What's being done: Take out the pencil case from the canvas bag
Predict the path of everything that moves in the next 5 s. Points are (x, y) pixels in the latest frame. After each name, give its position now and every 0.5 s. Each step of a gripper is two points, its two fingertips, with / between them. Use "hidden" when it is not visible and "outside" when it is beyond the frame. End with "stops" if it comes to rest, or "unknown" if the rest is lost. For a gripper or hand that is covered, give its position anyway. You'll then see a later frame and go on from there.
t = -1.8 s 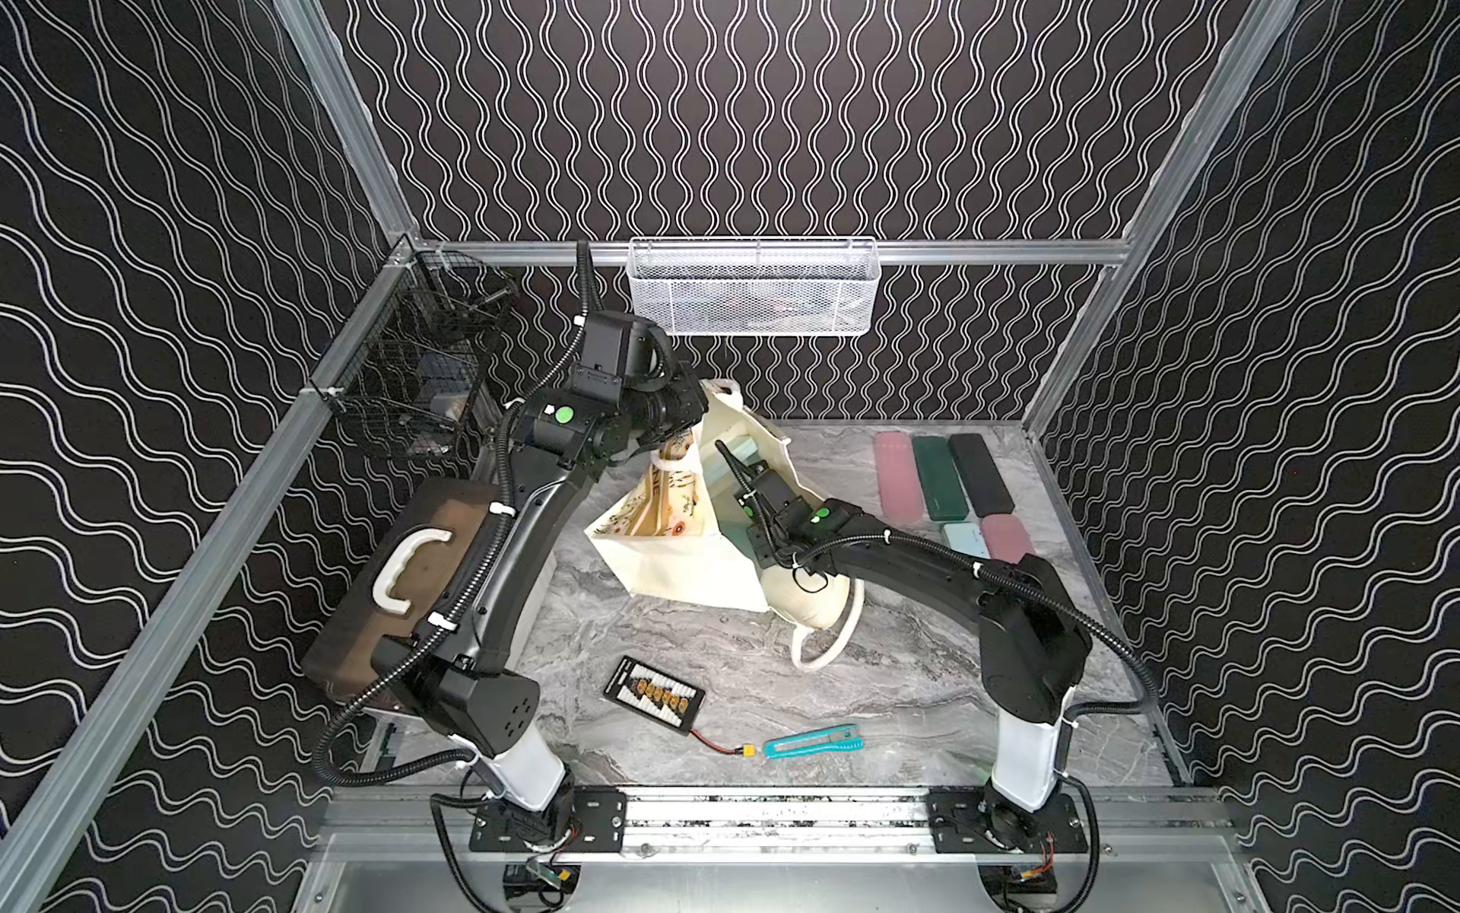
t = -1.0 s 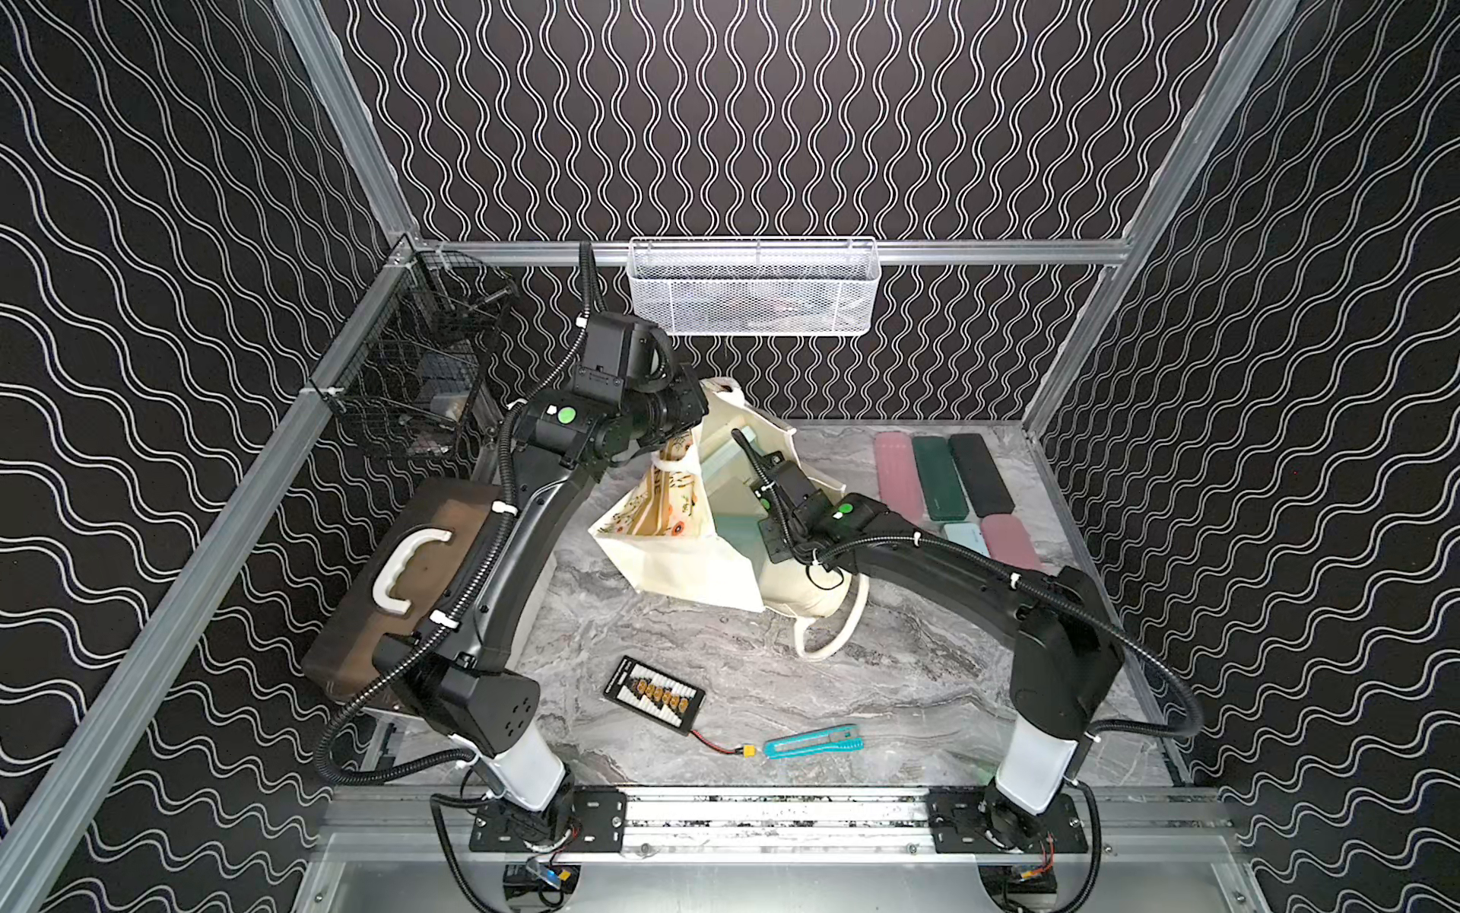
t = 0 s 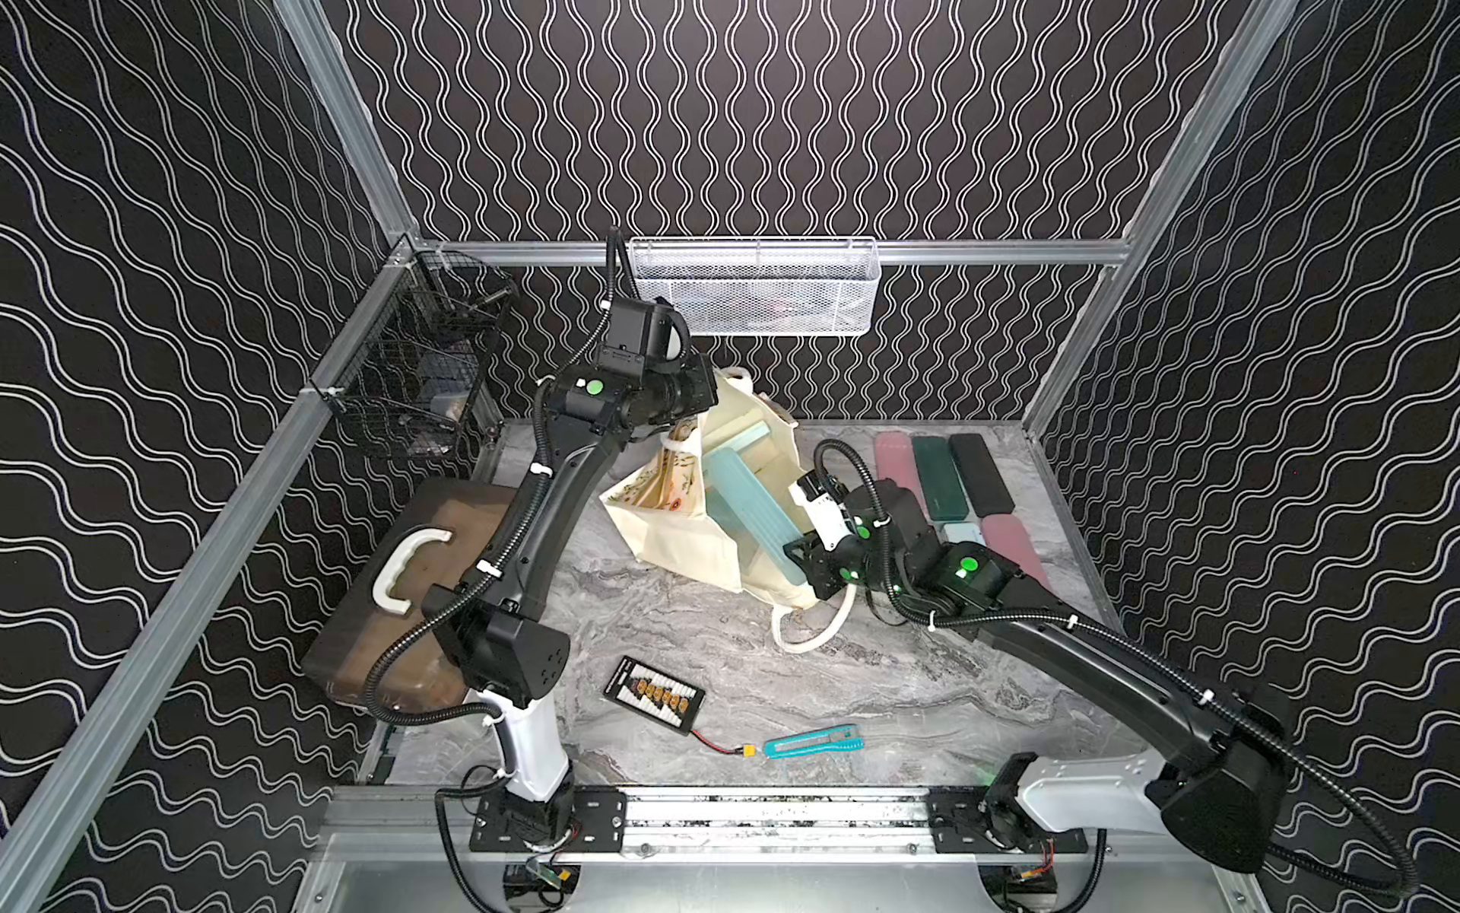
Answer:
cream canvas bag: (716, 502) (691, 491) (668, 491) (666, 507) (662, 520) (662, 518) (662, 520) (662, 520) (667, 509) (680, 495) (716, 504)
teal-blue pencil case: (755, 511) (780, 534) (835, 532) (892, 536) (917, 571) (928, 573) stops
translucent white pencil case: hidden hidden hidden (664, 552) (650, 571) (655, 566) (655, 571) (655, 573) (666, 554) (682, 534) (716, 546)
light teal pencil case: (721, 516) (691, 516) (659, 507) (652, 518) (648, 534) (648, 527) (648, 532) (648, 534) (655, 517) (671, 498) (707, 509)
pale mint pencil case: (728, 450) (684, 450) (655, 450) (652, 470) (652, 488) (662, 491) (662, 495) (662, 495) (667, 478) (682, 459) (719, 470)
robot's left gripper: (712, 388)/(714, 387) (669, 385)/(671, 384) (623, 382)/(626, 381) (601, 391)/(604, 390) (598, 402)/(600, 400) (600, 402)/(602, 401) (603, 405)/(606, 404) (604, 406)/(606, 404) (634, 388)/(635, 387) (658, 375)/(660, 374) (694, 384)/(696, 382)
robot's right gripper: (786, 550)/(795, 544) (808, 571)/(817, 564) (853, 570)/(863, 564) (897, 576)/(909, 573) (919, 596)/(931, 593) (931, 597)/(941, 593) (935, 605)/(952, 596) (920, 607)/(951, 593) (883, 566)/(935, 558) (867, 530)/(913, 522) (785, 537)/(802, 525)

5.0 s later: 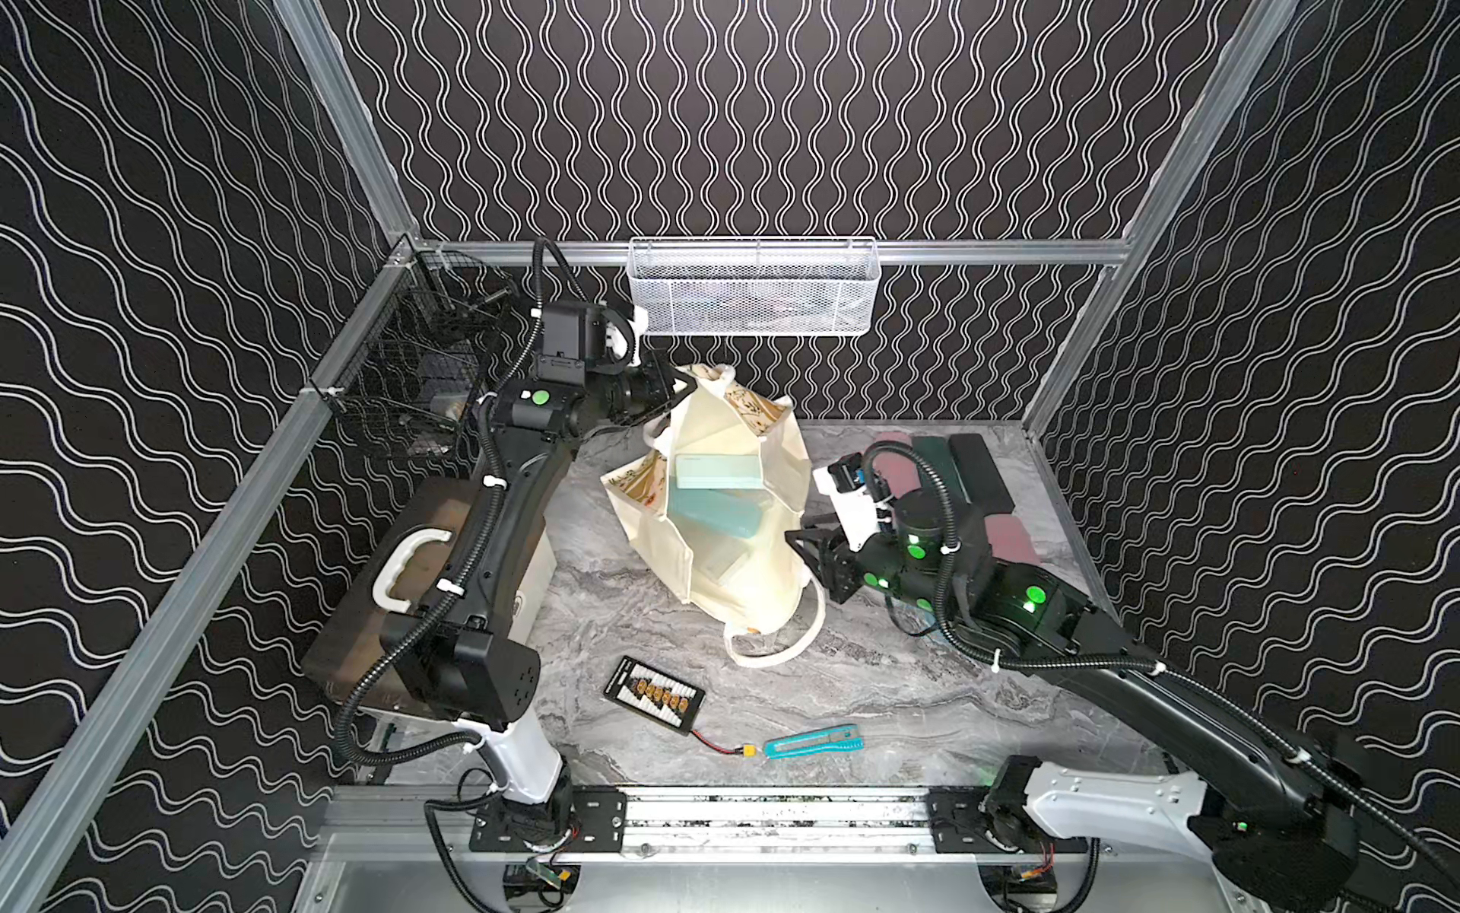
cream canvas bag: (716, 504) (725, 507) (727, 511) (739, 518) (753, 525) (754, 524) (755, 523) (763, 519) (773, 515) (780, 508) (780, 497)
translucent white pencil case: (716, 546) (728, 548) (732, 550) (742, 553) (753, 557) (756, 557) (759, 557) (760, 553) (760, 549) (760, 543) (770, 538)
light teal pencil case: (707, 509) (723, 514) (727, 518) (737, 523) (748, 530) (752, 528) (757, 527) (760, 524) (764, 521) (767, 513) (768, 500)
pale mint pencil case: (719, 470) (730, 472) (734, 474) (742, 484) (751, 495) (754, 489) (757, 483) (764, 480) (773, 478) (780, 474) (780, 463)
robot's left gripper: (694, 384)/(696, 382) (713, 389)/(715, 388) (715, 391)/(717, 390) (727, 404)/(729, 403) stops
robot's right gripper: (785, 537)/(802, 525) (743, 564)/(752, 557) (749, 566)/(756, 562) (760, 553)/(790, 545) (762, 564)/(808, 565) (757, 565)/(796, 576) (760, 560)/(784, 573) (769, 550)/(780, 556) (778, 546)/(790, 550) (787, 546)/(801, 546) (802, 541)/(817, 539)

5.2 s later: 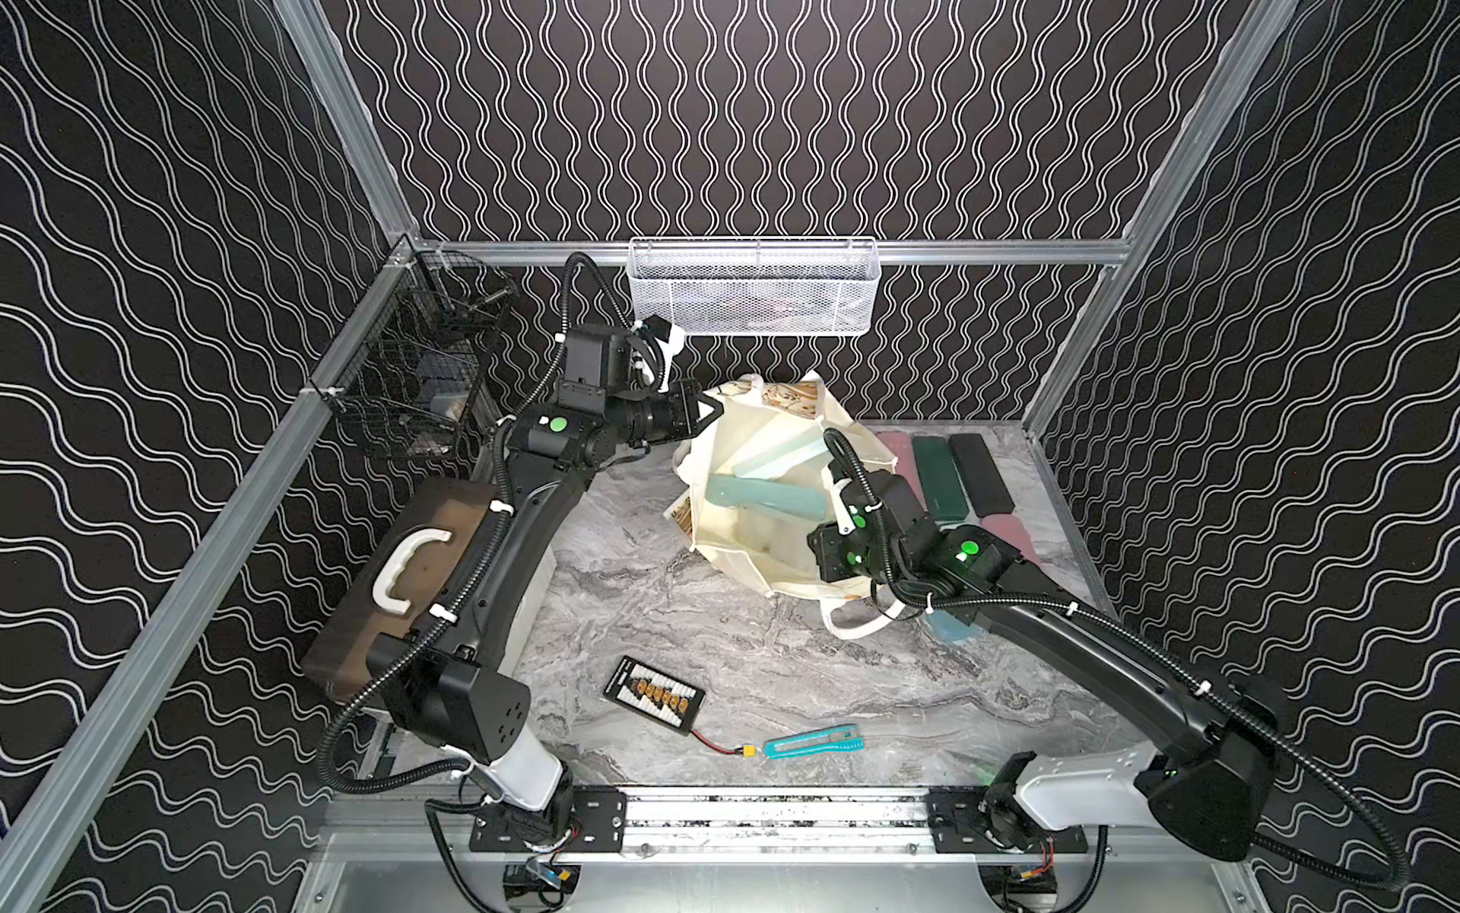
cream canvas bag: (780, 493) (726, 529) (728, 525) (701, 514) (679, 503) (675, 504) (666, 502) (664, 473) (662, 484) stops
translucent white pencil case: (773, 536) (799, 533) (780, 548) (802, 529) (835, 502) (881, 479) (862, 461) (846, 459) stops
light teal pencil case: (769, 495) (730, 532) (732, 532) (708, 518) (685, 507) (680, 507) (675, 516) (668, 485) (668, 502) stops
pale mint pencil case: (780, 459) (728, 500) (730, 500) (703, 490) (678, 479) (671, 479) (664, 486) (655, 460) (657, 477) stops
robot's left gripper: (721, 409)/(723, 409) (717, 423)/(719, 423) (713, 415)/(715, 414) (682, 397)/(684, 397) (641, 396)/(644, 395) (622, 396)/(625, 395) (598, 388)/(600, 387) (588, 373)/(590, 371) (579, 381)/(581, 379) (582, 386)/(584, 384) (596, 385)/(598, 384)
robot's right gripper: (811, 539)/(826, 536) (827, 540)/(842, 533) (821, 555)/(834, 546) (845, 551)/(858, 540) (881, 535)/(896, 524) (899, 500)/(917, 496) (868, 472)/(882, 467) (857, 463)/(868, 455) (855, 469)/(864, 459) (847, 489)/(867, 469) (828, 461)/(865, 446)

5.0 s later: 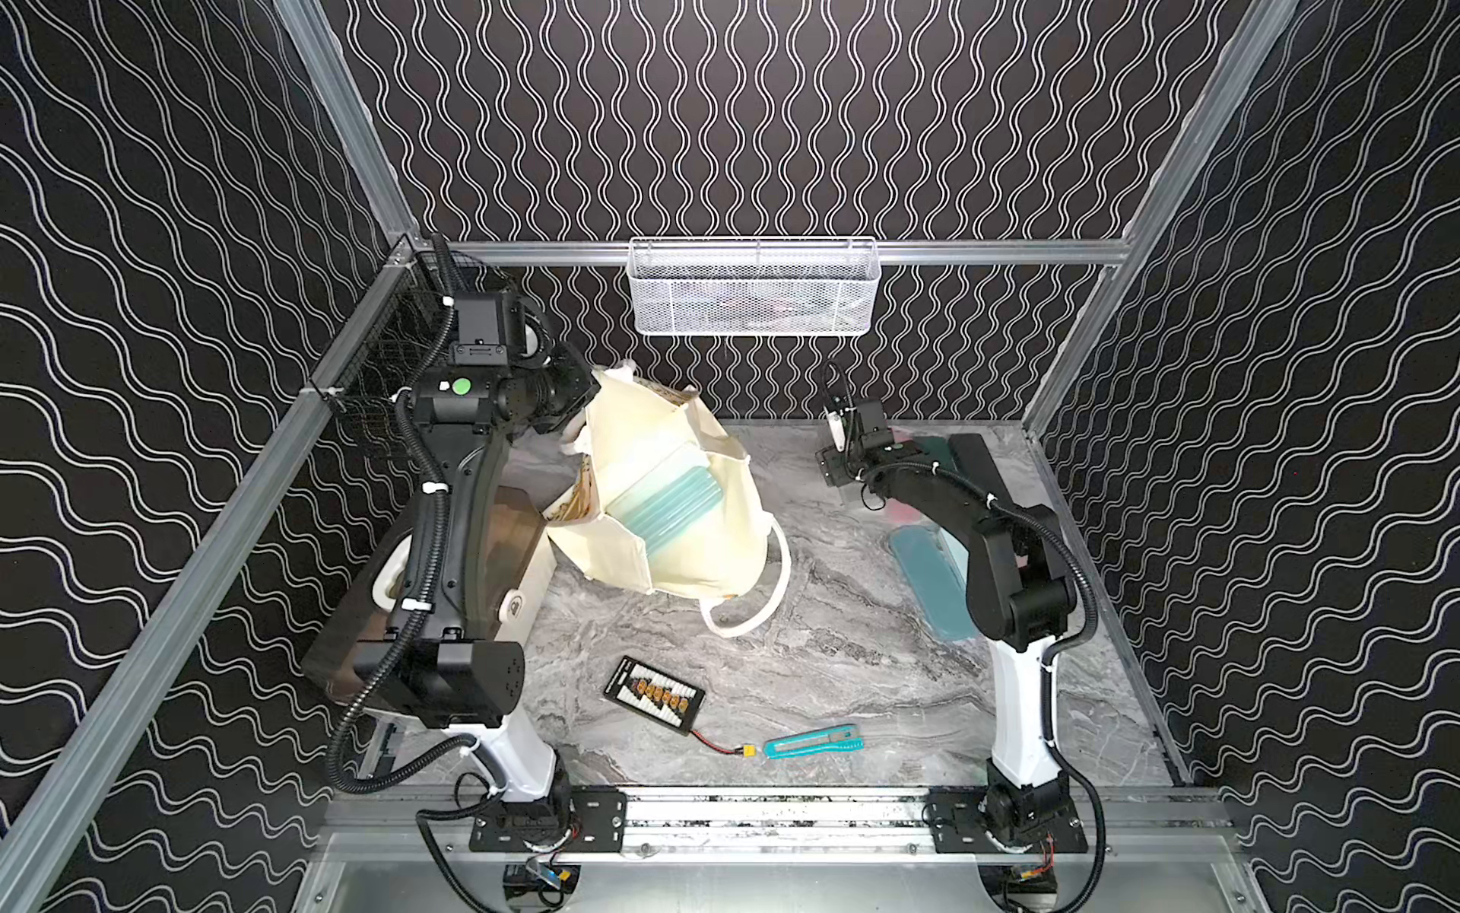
cream canvas bag: (662, 491) (662, 491) (662, 491) (662, 493) (662, 491) (662, 491) (664, 491) (667, 492) (726, 505) (714, 517) (724, 525)
light teal pencil case: (671, 509) (671, 509) (671, 509) (671, 511) (671, 506) (671, 506) (675, 504) (669, 497) (731, 519) (725, 527) (722, 539)
pale mint pencil case: (659, 484) (659, 484) (659, 484) (659, 486) (659, 480) (659, 481) (664, 478) (671, 465) (728, 490) (720, 498) (723, 505)
robot's left gripper: (596, 385)/(598, 384) (600, 386)/(602, 384) (601, 386)/(603, 384) (602, 387)/(603, 386) (601, 385)/(603, 383) (601, 385)/(603, 383) (613, 380)/(614, 378) (662, 372)/(663, 371) (710, 391)/(712, 390) (714, 407)/(716, 407) (710, 413)/(712, 413)
robot's right gripper: (828, 461)/(865, 446) (830, 467)/(876, 460) (829, 478)/(875, 472) (834, 487)/(876, 483) (841, 490)/(876, 489) (847, 492)/(885, 493) (854, 469)/(902, 471) (825, 476)/(863, 465) (742, 559)/(757, 541) (730, 580)/(745, 568) (743, 553)/(764, 546)

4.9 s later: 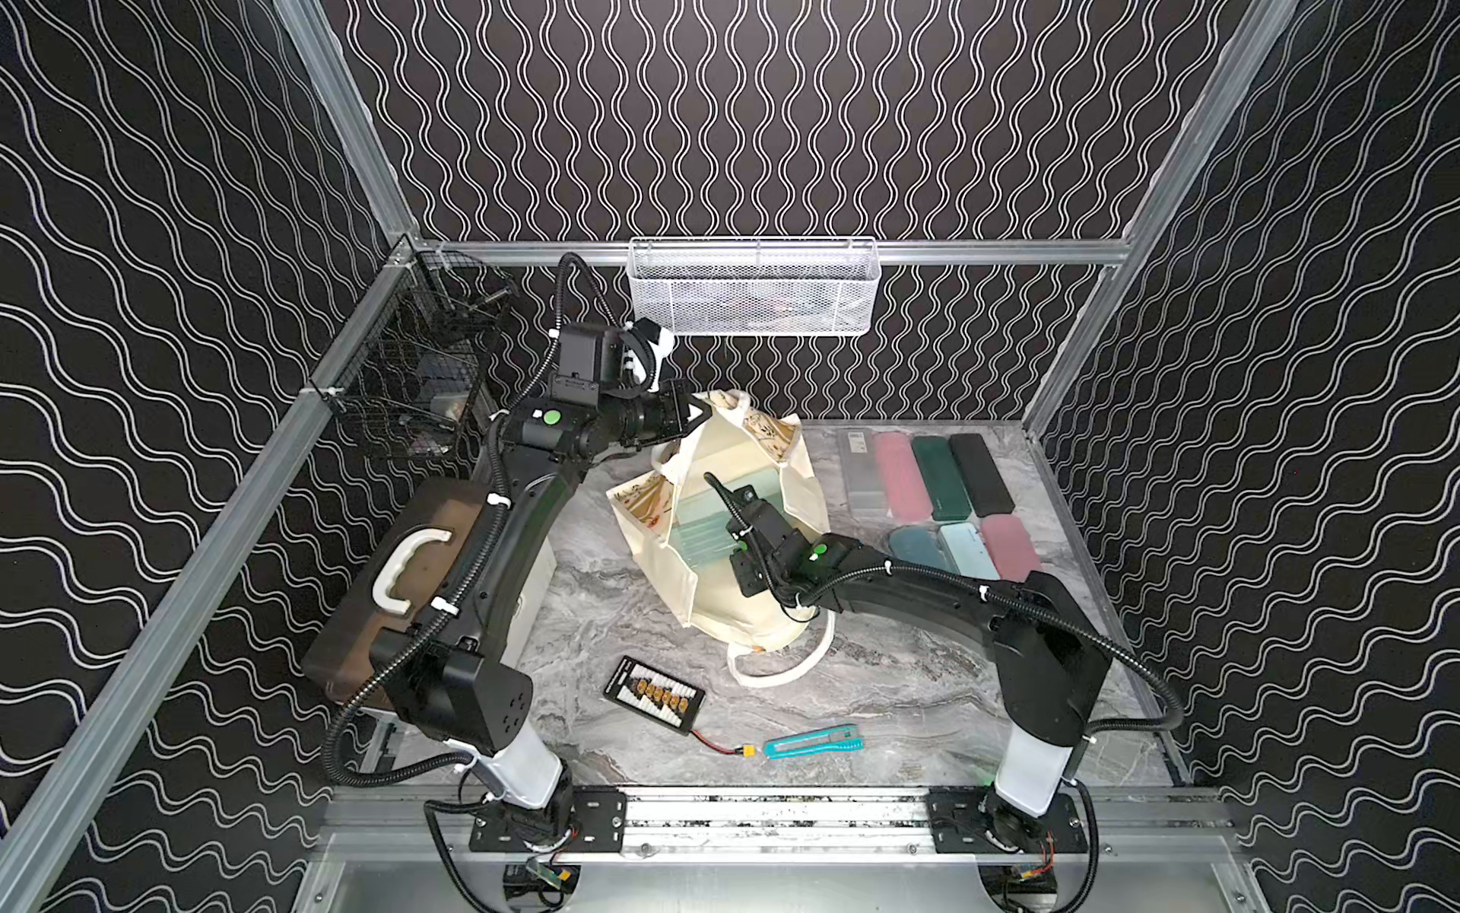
cream canvas bag: (723, 523) (728, 536) (728, 540) (730, 539) (736, 532) (741, 527) (748, 527) (748, 536) (750, 539) (746, 538) (723, 525)
light teal pencil case: (721, 536) (728, 548) (726, 554) (729, 553) (734, 546) (739, 543) (744, 543) (744, 557) (752, 556) (759, 546) (758, 527)
pale mint pencil case: (723, 502) (721, 518) (721, 524) (723, 521) (727, 512) (732, 507) (735, 509) (735, 525) (733, 529) (730, 532) (721, 536)
robot's left gripper: (710, 411)/(712, 411) (711, 430)/(713, 429) (713, 436)/(715, 436) (715, 441)/(717, 441) (724, 444)/(726, 444) (729, 444)/(731, 444) (729, 444)/(730, 443) (730, 444)/(731, 444) (730, 444)/(731, 444) (726, 437)/(727, 437) (703, 423)/(705, 422)
robot's right gripper: (742, 559)/(760, 552) (738, 538)/(781, 534) (731, 515)/(772, 533) (742, 520)/(780, 548) (741, 516)/(775, 547) (747, 510)/(773, 536) (759, 512)/(777, 529) (764, 516)/(780, 524) (766, 511)/(775, 515) (757, 512)/(767, 512) (745, 494)/(754, 490)

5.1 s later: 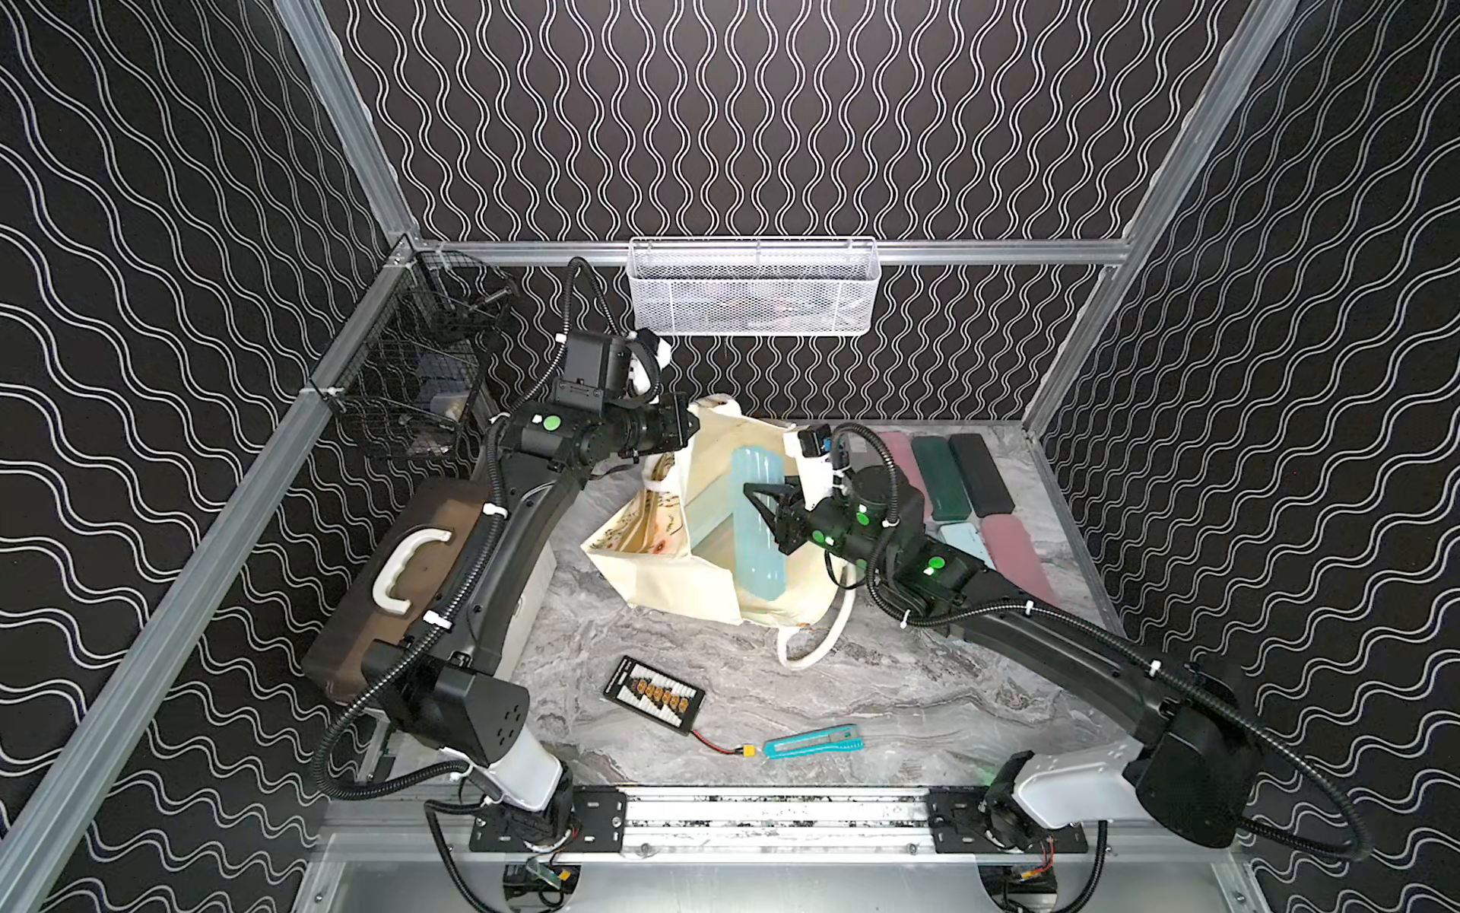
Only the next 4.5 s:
cream canvas bag: (719, 523) (687, 514) (668, 491) (668, 492) (667, 494) (666, 495) (666, 495) (666, 496) (671, 499) (693, 503)
light teal pencil case: (757, 523) (803, 511) (892, 552) (893, 564) (894, 575) stops
pale mint pencil case: (719, 536) (682, 511) (657, 491) (651, 495) (646, 499) (641, 502) (641, 502) (641, 503) (648, 503) (673, 498)
robot's left gripper: (697, 424)/(699, 424) (664, 411)/(666, 410) (623, 394)/(625, 393) (605, 384)/(606, 382) (602, 387)/(604, 385) (600, 388)/(602, 386) (600, 388)/(602, 387) (601, 388)/(603, 386) (611, 390)/(613, 388) (669, 387)/(671, 387)
robot's right gripper: (745, 488)/(754, 482) (790, 474)/(799, 468) (871, 513)/(882, 510) (873, 545)/(883, 543) (863, 561)/(873, 559) (875, 558)/(885, 556) (900, 549)/(910, 545) (879, 551)/(918, 539) (875, 524)/(917, 518) (837, 484)/(864, 479)

